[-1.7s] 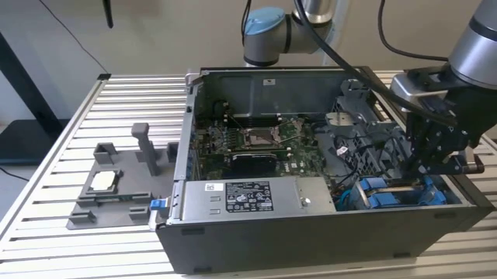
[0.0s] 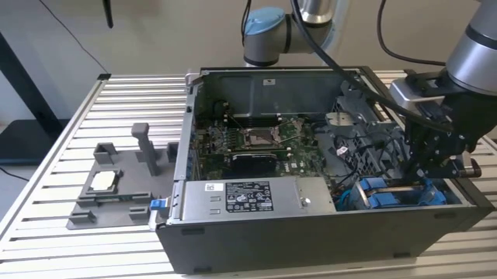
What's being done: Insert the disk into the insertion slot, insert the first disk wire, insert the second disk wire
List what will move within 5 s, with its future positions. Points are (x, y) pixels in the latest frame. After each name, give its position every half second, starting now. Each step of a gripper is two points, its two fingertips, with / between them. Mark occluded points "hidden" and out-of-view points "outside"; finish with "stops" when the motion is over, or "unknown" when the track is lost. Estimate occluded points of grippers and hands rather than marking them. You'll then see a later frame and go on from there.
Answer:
gripper: (407, 173)/(410, 178) (407, 174)/(410, 178) (407, 173)/(410, 179) (409, 167)/(415, 175) (413, 162)/(419, 171) (416, 159)/(422, 167) (417, 157)/(423, 166) (417, 157)/(423, 165) (417, 155)/(423, 163) (413, 151)/(419, 160) (409, 148)/(414, 156)

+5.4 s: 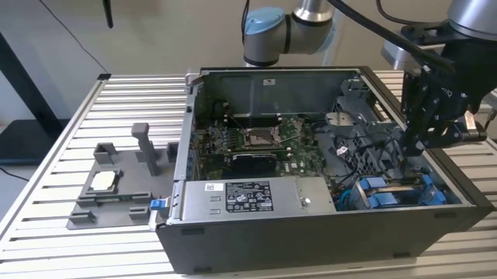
gripper: (405, 145)/(410, 153) (398, 142)/(403, 150) (392, 139)/(396, 147) (385, 137)/(389, 145) (381, 137)/(386, 145) (380, 137)/(385, 146) (379, 138)/(384, 146) stops

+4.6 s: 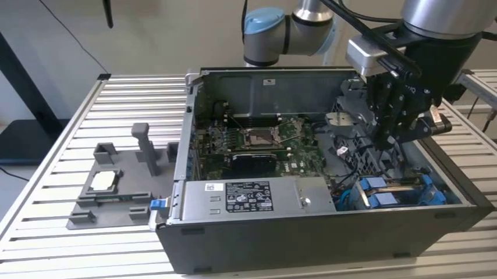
black disk data cable: (361, 150) (361, 150) (361, 150) (361, 150) (361, 150) (363, 150) (366, 149) (370, 147) (372, 147) stops
gripper: (377, 139)/(383, 147) (378, 142)/(381, 145) (378, 142)/(381, 145) (379, 142)/(381, 145) (380, 144)/(382, 147) (382, 148)/(384, 151) (385, 152)/(388, 155) (388, 156)/(391, 159) (392, 159)/(394, 162) (395, 162)/(397, 165) (396, 162)/(398, 166)

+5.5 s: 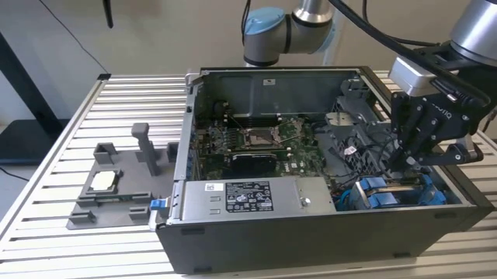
black disk data cable: (374, 146) (372, 147) (369, 148) (366, 149) (363, 150) stops
gripper: (395, 163)/(398, 166) (395, 163)/(397, 166) (392, 161)/(397, 168) (381, 158)/(388, 169) (372, 157)/(380, 168) (374, 152)/(381, 162) (370, 146)/(377, 156) (370, 140)/(377, 150) stops

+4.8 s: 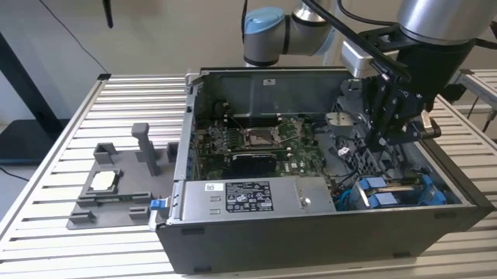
black disk data cable: (360, 149) (362, 148) (365, 148) (367, 147) (370, 147) (373, 147) (375, 147) stops
gripper: (370, 141)/(376, 150) (371, 144)/(375, 149) (377, 149)/(379, 152) (380, 153)/(382, 156) (383, 158)/(385, 161) (386, 162)/(388, 165) (389, 166)/(391, 169) (393, 169)/(395, 172) stops

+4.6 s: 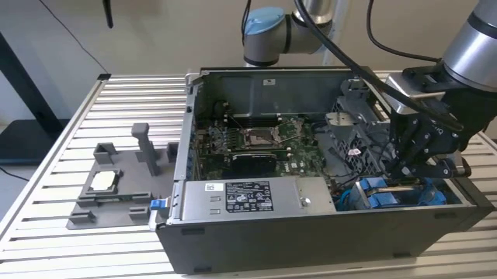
gripper: (392, 171)/(394, 174) (392, 172)/(394, 175) (392, 172)/(394, 175) (392, 173)/(394, 176) (392, 173)/(394, 176) (391, 174)/(393, 177) (391, 175)/(393, 178) (391, 175)/(393, 179) (391, 171)/(395, 179) (397, 163)/(401, 170) (401, 156)/(406, 163)

